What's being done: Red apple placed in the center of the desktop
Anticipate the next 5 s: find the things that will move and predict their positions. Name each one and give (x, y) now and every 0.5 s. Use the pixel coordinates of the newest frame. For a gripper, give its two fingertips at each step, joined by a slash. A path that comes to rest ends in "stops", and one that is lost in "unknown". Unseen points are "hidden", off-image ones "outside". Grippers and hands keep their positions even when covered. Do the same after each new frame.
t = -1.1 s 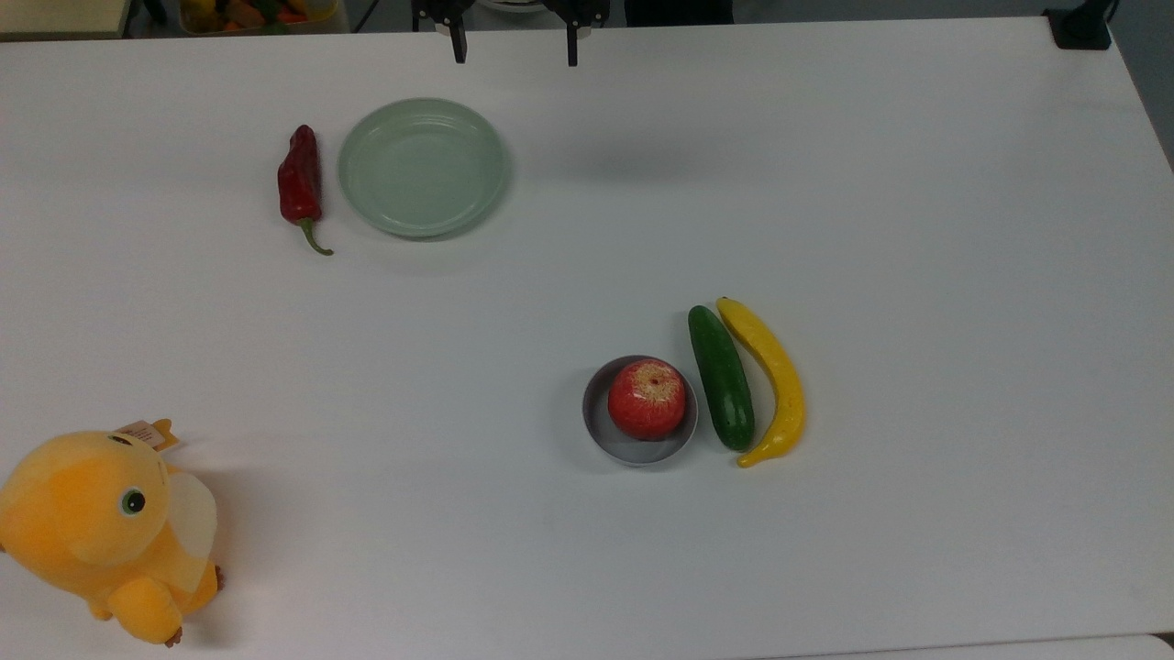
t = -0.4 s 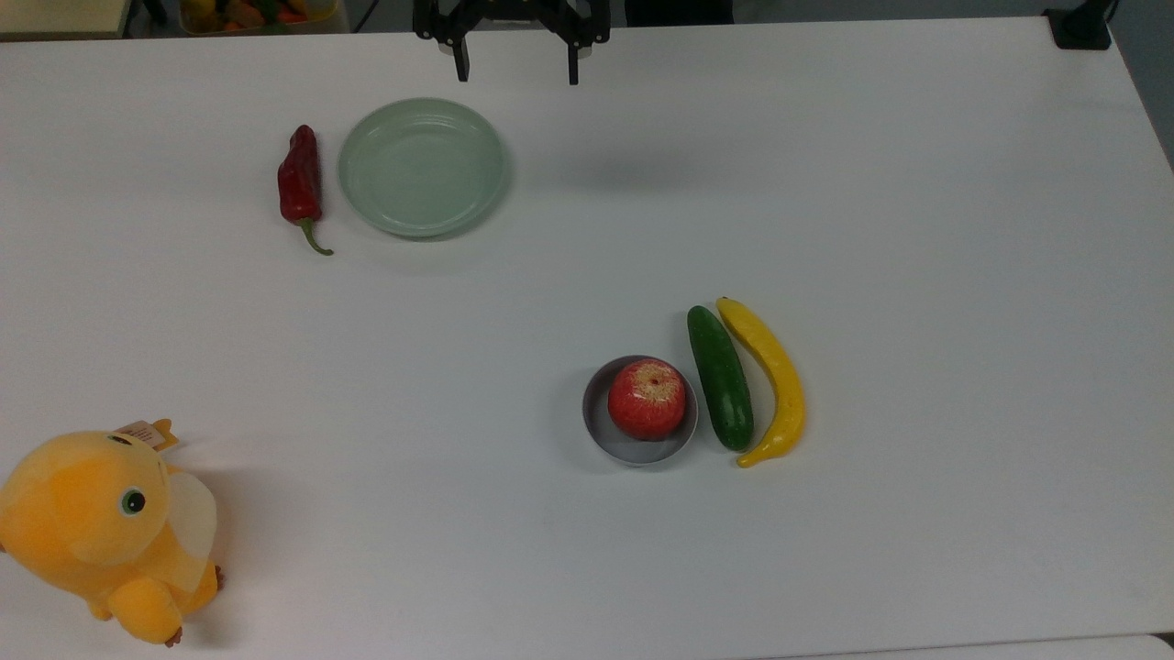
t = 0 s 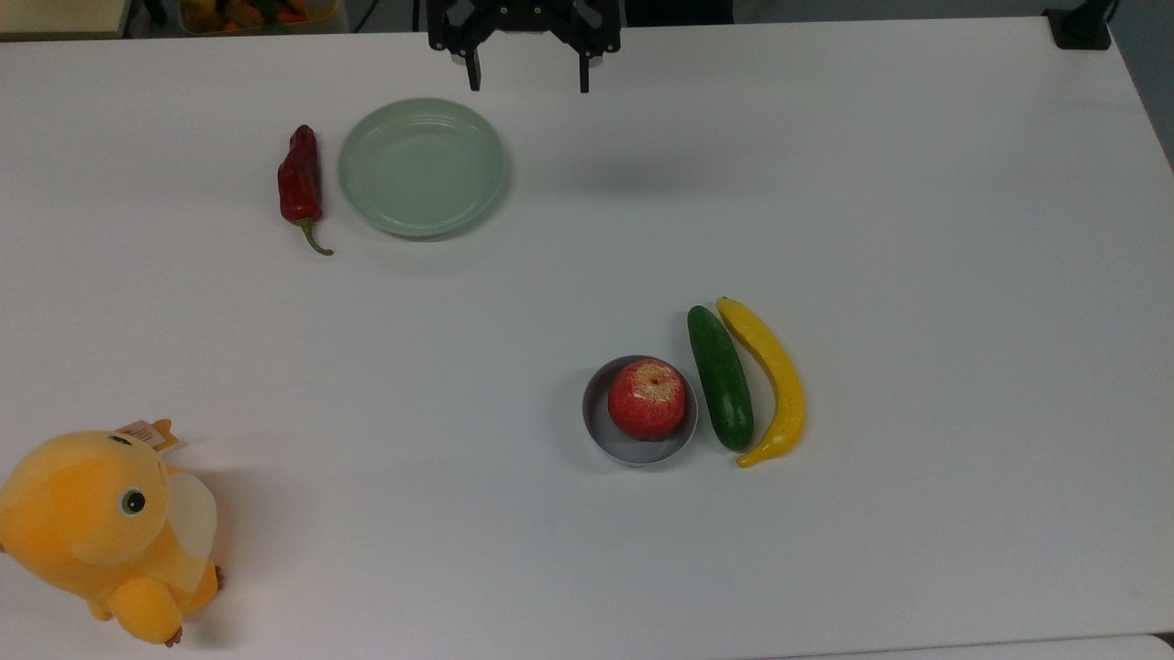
red apple: (646, 400) (646, 400) (646, 400) (646, 400) (646, 400) (646, 400) (650, 403) (655, 420) (653, 422) (638, 385) (595, 293)
gripper: (478, 82)/(578, 85) (502, 129)/(603, 131) (551, 222)/(650, 225) (588, 299)/(684, 299) (612, 347)/(704, 346) (615, 381)/(702, 381) (614, 394)/(698, 393) (624, 404)/(683, 401) (624, 405)/(681, 403) (612, 376)/(678, 377) (557, 260)/(624, 268)

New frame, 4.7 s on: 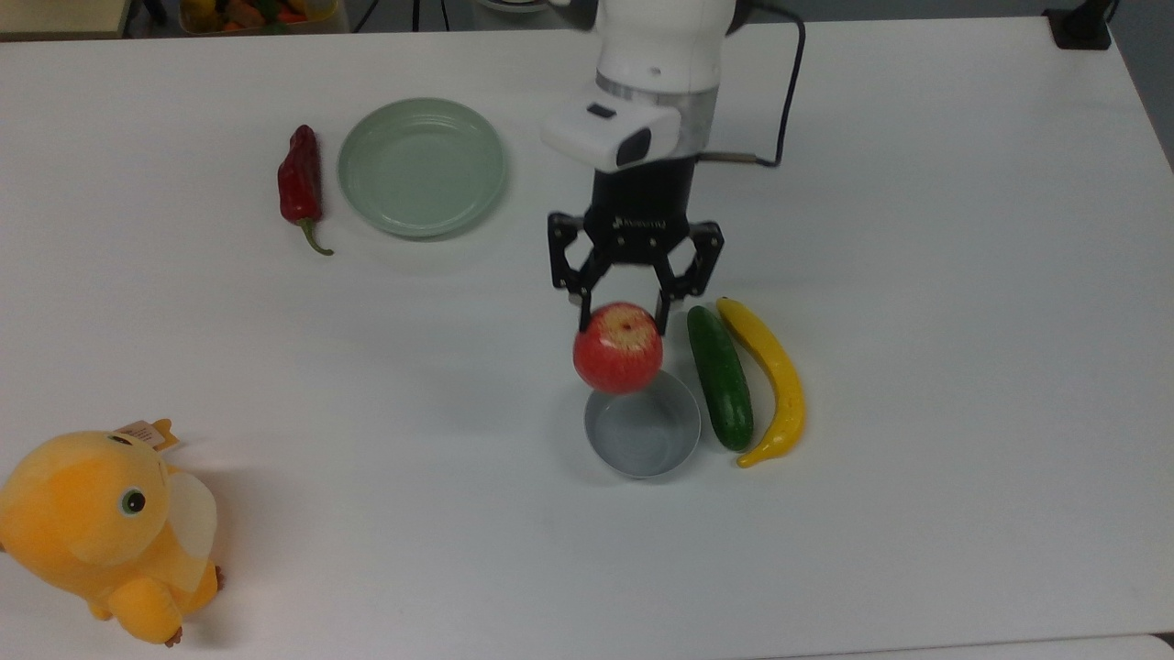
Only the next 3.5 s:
red apple: (618, 348) (577, 253) (557, 215) (560, 241) stops
gripper: (586, 329)/(653, 333) (543, 221)/(608, 230) (529, 186)/(586, 193) (536, 223)/(589, 226) (538, 235)/(597, 239) (527, 226)/(606, 232) (520, 137)/(613, 150) (484, 48)/(584, 62)

